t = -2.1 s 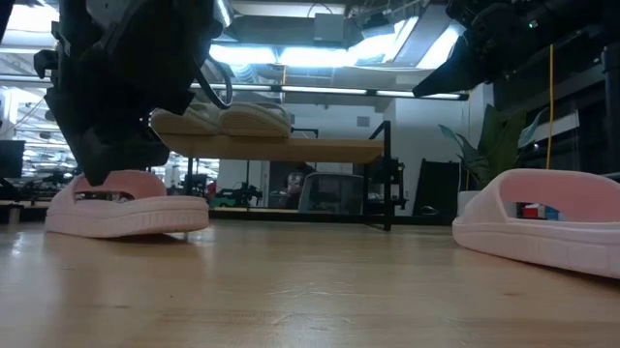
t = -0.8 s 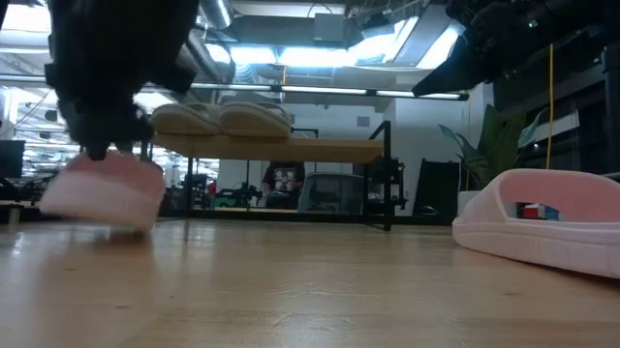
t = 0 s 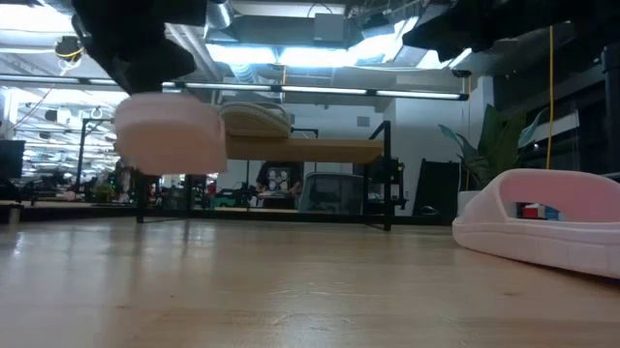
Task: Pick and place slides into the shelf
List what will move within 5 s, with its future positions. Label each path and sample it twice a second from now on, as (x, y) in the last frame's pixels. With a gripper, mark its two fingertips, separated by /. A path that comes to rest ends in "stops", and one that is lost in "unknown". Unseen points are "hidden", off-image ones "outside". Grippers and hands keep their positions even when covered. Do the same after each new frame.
pink slide sandal: (170, 132) (210, 128) (240, 115) (257, 101) (265, 95) (277, 96) (289, 98) (298, 87) (309, 59) (321, 22) (327, 0)
robot's left gripper: (157, 116)/(157, 116) (199, 122)/(199, 122) (235, 95)/(235, 95) (250, 86)/(250, 86) (255, 81)/(255, 81) (259, 80)/(259, 80) (266, 78)/(266, 78) (267, 76)/(267, 76) (267, 63)/(269, 64) (248, 29)/(249, 31) outside
robot's right gripper: (403, 40)/(403, 40) (404, 25)/(397, 32) outside/(383, 7) (326, 47)/(323, 46) (304, 66)/(305, 62) (298, 80)/(301, 73) (301, 83)/(304, 75) (303, 80)/(303, 79) (301, 79)/(301, 78) (324, 4)/(325, 4) outside

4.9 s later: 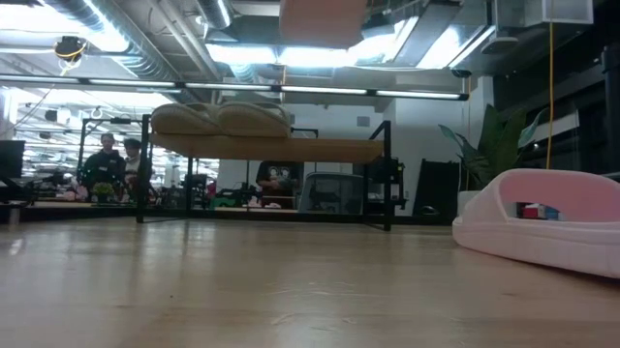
pink slide sandal: (327, 0) (325, 0) (327, 0) (327, 0) (321, 9) (324, 30) (329, 51) (329, 71) (321, 95) (320, 103) (317, 110)
robot's left gripper: outside outside outside outside outside (215, 16)/(214, 13) (216, 17)/(214, 15) (214, 25)/(213, 23) stops
robot's right gripper: outside outside outside outside outside (333, 34)/(333, 34) (336, 50)/(337, 50) (335, 70)/(335, 69) (328, 87)/(328, 87) (324, 103)/(325, 102) (323, 101)/(323, 101)

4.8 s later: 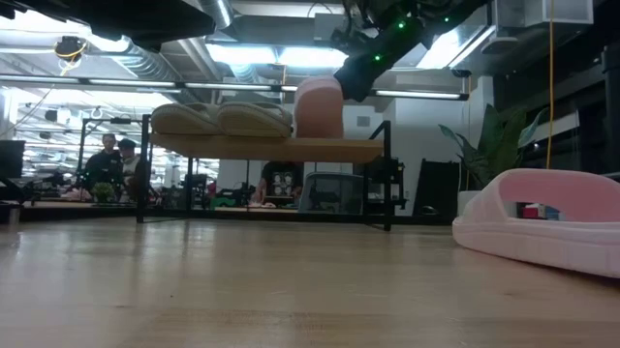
pink slide sandal: (319, 108) (315, 113) (305, 114) (304, 112) (303, 115) (304, 120) stops
beige slipper: (187, 119) (186, 119) (178, 119) stops
beige slipper: (254, 119) (252, 119) (241, 119) stops
robot's right gripper: (324, 102)/(324, 102) (319, 110)/(320, 110) (308, 107)/(308, 107) (306, 106)/(307, 105) (308, 110)/(309, 108) (307, 110)/(310, 109) (305, 107)/(311, 104) (332, 61)/(336, 61) (345, 94)/(345, 94) (333, 127)/(333, 127) (330, 126)/(330, 126)

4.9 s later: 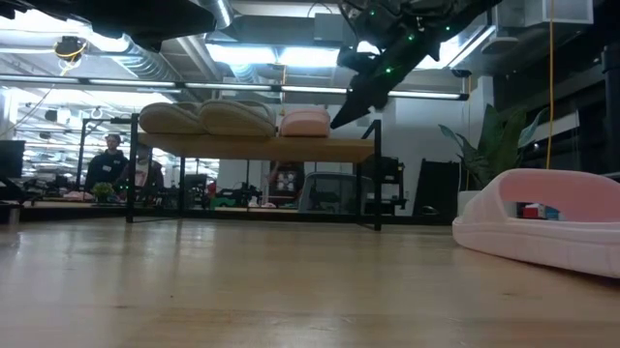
robot's left gripper: (215, 25)/(213, 23) (215, 25)/(213, 23) (215, 25)/(213, 23) (215, 25)/(213, 23) (214, 24)/(212, 22) (214, 23)/(213, 21) (214, 24)/(212, 22) (213, 30)/(211, 28) (212, 31)/(211, 29) (209, 44)/(208, 42) (209, 46)/(207, 44)
robot's right gripper: (331, 128)/(331, 128) (326, 122)/(326, 122) (363, 78)/(363, 78) (422, 51)/(422, 51) (498, 72)/(498, 72) (565, 60)/(565, 60) (573, 85)/(573, 85) (591, 118)/(579, 119) (588, 145)/(558, 141) (535, 201)/(523, 188) (528, 199)/(520, 189)

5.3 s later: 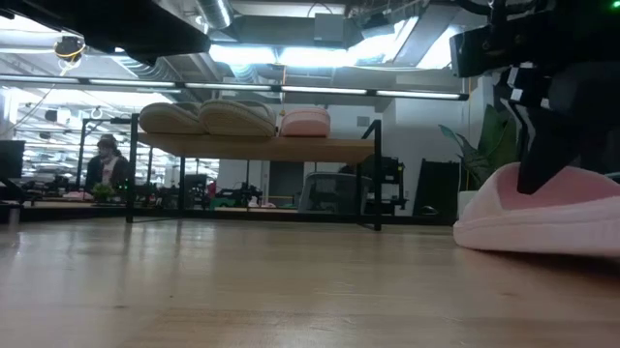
pink slide sandal: (556, 211) (475, 121) (394, 31) (353, 27) (347, 65) (344, 97) (342, 106) (340, 111) (347, 106) (353, 106) (358, 111)
robot's left gripper: (209, 46)/(207, 44) (209, 46)/(207, 44) (209, 46)/(207, 44) (206, 54)/(205, 52) (206, 55)/(205, 54) stops
robot's right gripper: (525, 194)/(523, 193) (463, 85)/(463, 84) outside (350, 22)/(350, 21) (341, 55)/(341, 54) (342, 89)/(342, 88) (340, 97)/(341, 96) (341, 108)/(341, 107) (349, 109)/(349, 108) (351, 99)/(351, 98) (356, 103)/(356, 102)

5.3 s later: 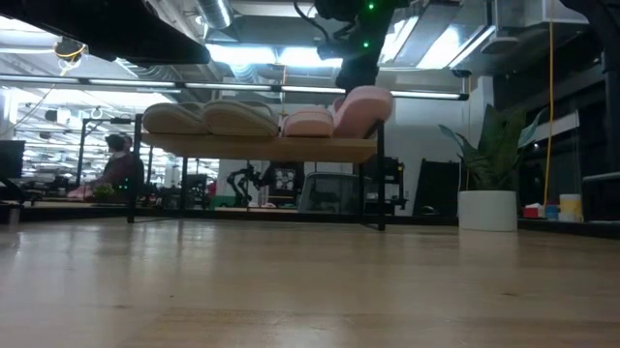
pink slide sandal: (308, 123) (300, 123) (296, 123) (296, 123) (296, 123) (298, 123) (297, 123) (288, 124) stops
pink slide sandal: (361, 113) (353, 115) (348, 112) (342, 98) (341, 97) (347, 97) (347, 99) (334, 106) stops
wooden shelf with black metal frame: (258, 164) (249, 164) (246, 164) (246, 164) (246, 164) (248, 164) (247, 164) (237, 164) stops
beige slipper: (177, 118) (168, 118) (164, 117) (164, 117) (164, 117) (165, 117) (164, 117) (155, 117) stops
beige slipper: (240, 118) (232, 118) (229, 117) (229, 117) (229, 117) (230, 117) (229, 117) (220, 117) stops
robot's right gripper: (348, 109)/(348, 108) (337, 108)/(337, 107) (336, 108)/(337, 107) (335, 88)/(336, 86) (341, 93)/(341, 92) (345, 92)/(345, 91) (341, 92)/(341, 92) (326, 107)/(327, 105) (323, 108)/(327, 104) (317, 87)/(323, 83) (319, 80)/(324, 77)

